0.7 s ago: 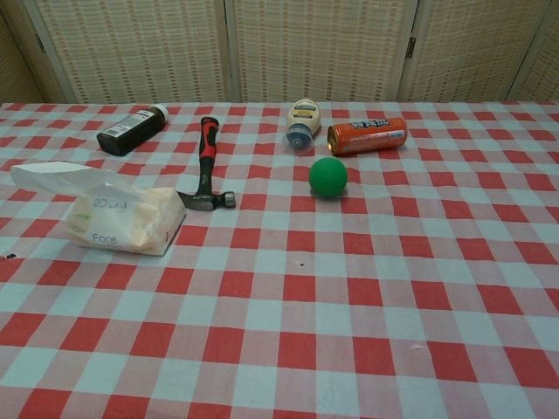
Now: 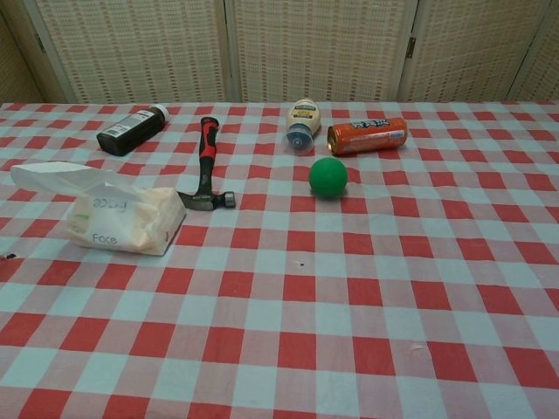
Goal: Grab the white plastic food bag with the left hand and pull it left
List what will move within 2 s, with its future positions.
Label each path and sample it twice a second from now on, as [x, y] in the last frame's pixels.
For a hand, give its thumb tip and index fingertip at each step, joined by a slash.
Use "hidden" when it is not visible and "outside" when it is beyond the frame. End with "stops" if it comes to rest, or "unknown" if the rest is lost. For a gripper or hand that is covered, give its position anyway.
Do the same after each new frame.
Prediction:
white tissue sheet: [73, 179] [75, 179] [77, 176] [53, 177] [33, 181]
left hand: outside [36, 202]/[61, 147] [62, 182]/[72, 159] [52, 167]/[53, 153] outside

